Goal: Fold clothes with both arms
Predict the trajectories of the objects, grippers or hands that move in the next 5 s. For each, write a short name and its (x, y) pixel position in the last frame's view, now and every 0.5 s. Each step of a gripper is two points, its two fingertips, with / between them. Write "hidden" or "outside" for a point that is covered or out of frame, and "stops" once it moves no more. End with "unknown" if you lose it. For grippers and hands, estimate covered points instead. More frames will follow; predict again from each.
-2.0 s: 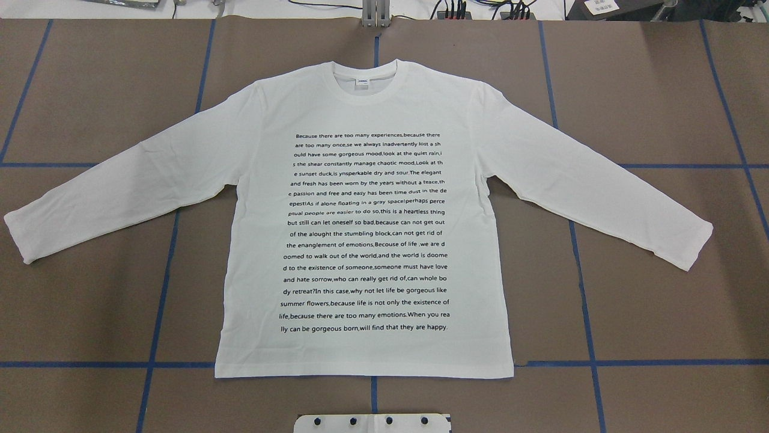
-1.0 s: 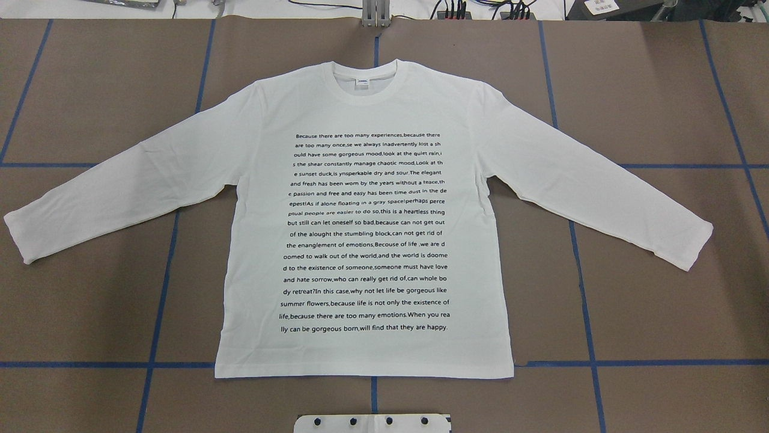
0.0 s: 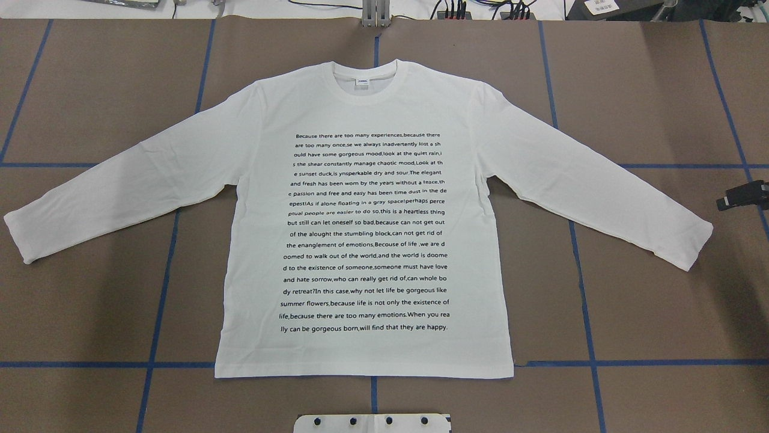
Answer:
white long-sleeve printed shirt: (363, 213) (363, 213) (363, 213) (363, 213) (363, 213) (363, 213) (357, 213) (345, 214) (335, 217) stops
robot's right gripper: (722, 204)/(762, 203) (697, 224)/(737, 221) (686, 233)/(725, 229) (686, 238)/(722, 234) (691, 238)/(706, 236) (691, 227)/(692, 227) (651, 186)/(651, 186) (520, 129)/(521, 129) (412, 86)/(413, 86) (324, 98)/(325, 98) (289, 123)/(290, 123)

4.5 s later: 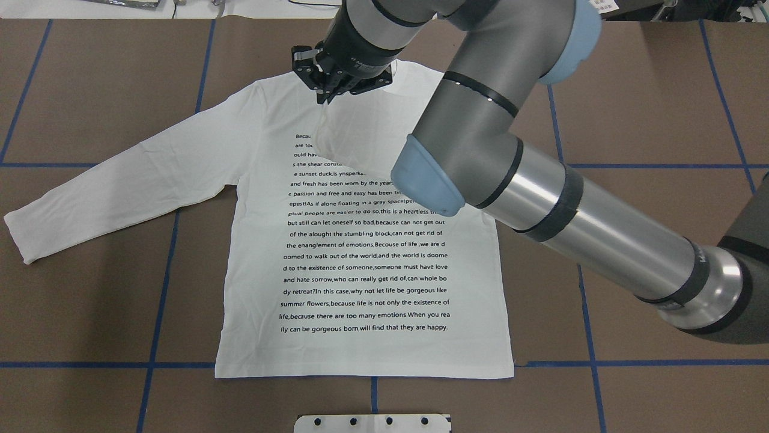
robot's left gripper: outside outside outside outside outside outside outside/(3, 200) outside/(26, 216) outside/(32, 222) outside/(41, 230) outside/(40, 234)
robot's right gripper: (323, 98)/(324, 98) (289, 123)/(290, 124) (275, 159)/(276, 159) (246, 164)/(263, 163) (224, 157)/(273, 158) (284, 136)/(335, 142) (422, 129)/(472, 128) (519, 128)/(569, 123) (563, 118)/(612, 113) (575, 116)/(625, 110) (575, 114)/(625, 109)

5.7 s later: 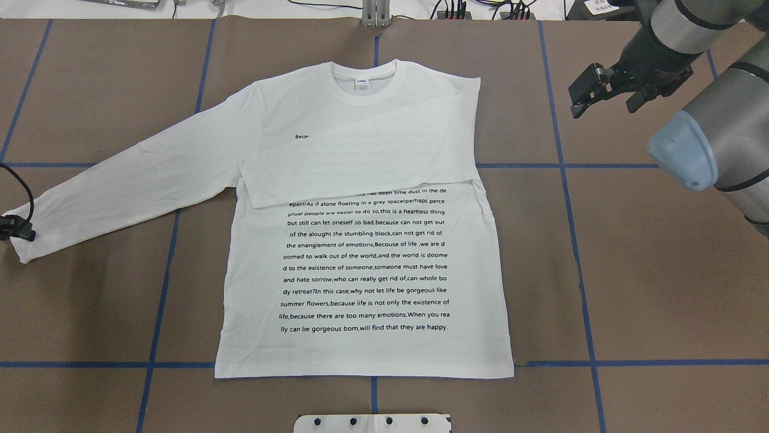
white long-sleeve printed shirt: (330, 219) (330, 219) (330, 219) (336, 219) (348, 220) (358, 223) (363, 226) stops
robot's left gripper: (4, 236)/(34, 237) (20, 236)/(27, 236) (34, 227)/(35, 227) (78, 192)/(79, 192) (174, 118)/(175, 118) (274, 64)/(275, 64) (345, 64)/(346, 64) (383, 87)/(385, 86) (420, 111)/(421, 111) (440, 160)/(441, 159) (454, 170)/(455, 169)
robot's right gripper: (575, 114)/(626, 109) (576, 114)/(627, 109) (580, 115)/(631, 110) (606, 132)/(658, 127) (652, 167)/(704, 160) (664, 175)/(717, 170) (662, 174)/(714, 169) (660, 174)/(711, 169) (659, 174)/(711, 169) (657, 174)/(709, 170) (651, 169)/(702, 164)

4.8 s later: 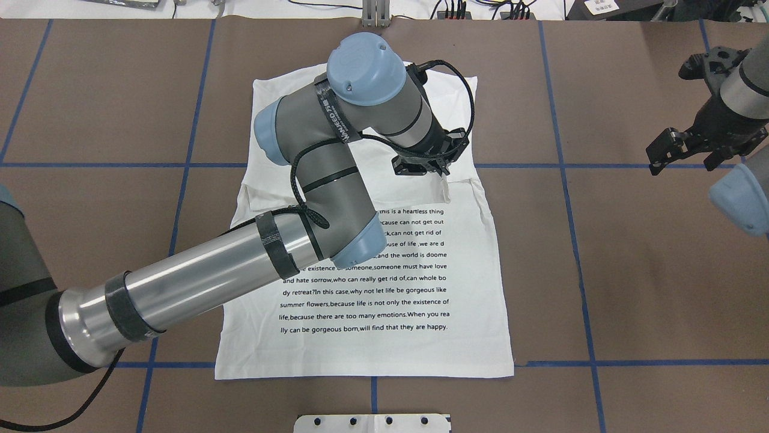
robot's left gripper: (445, 171)/(446, 171) (460, 167)/(473, 162) (442, 167)/(486, 152) (374, 177)/(420, 168) (256, 209)/(302, 207) (207, 229)/(254, 227) stops
robot's right gripper: (654, 171)/(705, 166) (646, 166)/(697, 161) (620, 161)/(670, 157) (551, 185)/(599, 186) (494, 249)/(543, 254) (467, 325)/(516, 327) (475, 343)/(524, 345) (478, 352)/(523, 353) (484, 356)/(523, 356) (487, 364)/(525, 365) (490, 365)/(524, 366)

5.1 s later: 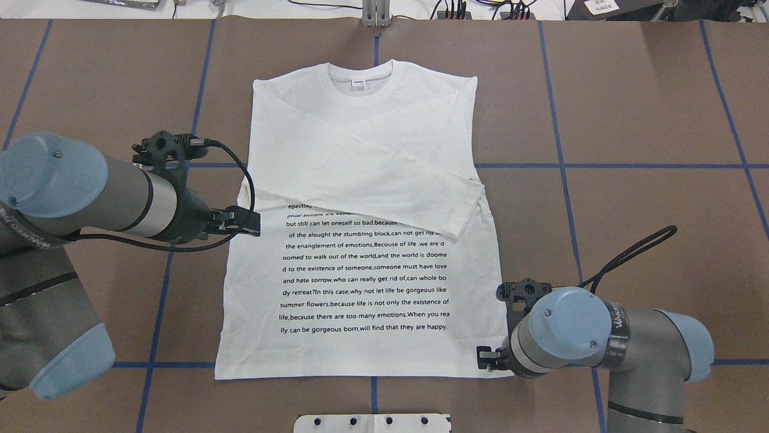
robot's left gripper: (211, 233)/(258, 230) (212, 232)/(260, 229) (210, 233)/(258, 230) (192, 273)/(237, 266) (204, 352)/(247, 341) (201, 380)/(247, 369) (199, 380)/(246, 369) (197, 378)/(244, 366) (202, 376)/(244, 365) (205, 372)/(245, 361) (209, 370)/(247, 360)
robot's right gripper: (491, 366)/(523, 366) (501, 368)/(508, 368) (497, 366)/(498, 366) (490, 365)/(491, 365) (489, 362)/(490, 362) (487, 360)/(488, 361) (488, 358)/(489, 358) (488, 356)/(489, 357) stops

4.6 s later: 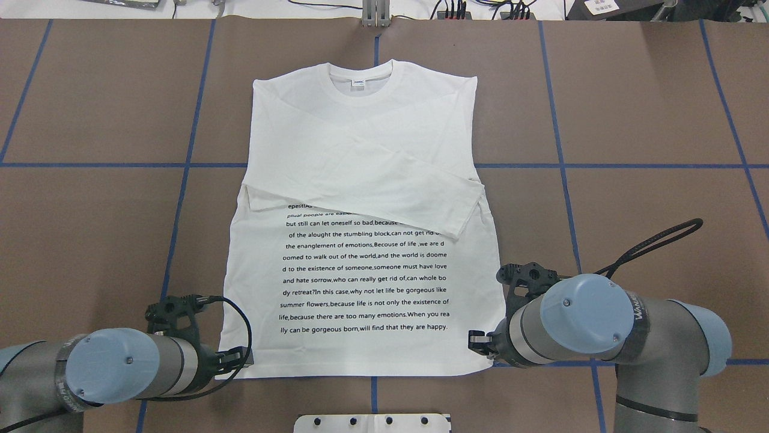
white long-sleeve printed shirt: (364, 227) (364, 227) (364, 227) (364, 226) (364, 225) (366, 224) (376, 254) (379, 286) (376, 279) (374, 246) (373, 211)
robot's left gripper: (206, 371)/(246, 361) (211, 370)/(247, 360) (236, 365)/(250, 362) (249, 357)/(251, 357) (245, 335)/(247, 335) (242, 335)/(244, 334) (256, 403)/(258, 403) outside (251, 398)/(254, 397) (239, 309)/(242, 309) (236, 226)/(238, 226)
robot's right gripper: (490, 352)/(491, 353) (491, 352)/(492, 352) (492, 348)/(493, 349) (493, 345)/(494, 345) (490, 336)/(491, 336) (516, 340)/(517, 340) (536, 381)/(537, 381) (555, 406)/(557, 406) (516, 335)/(518, 335) (516, 230)/(518, 231) (518, 150)/(520, 151)

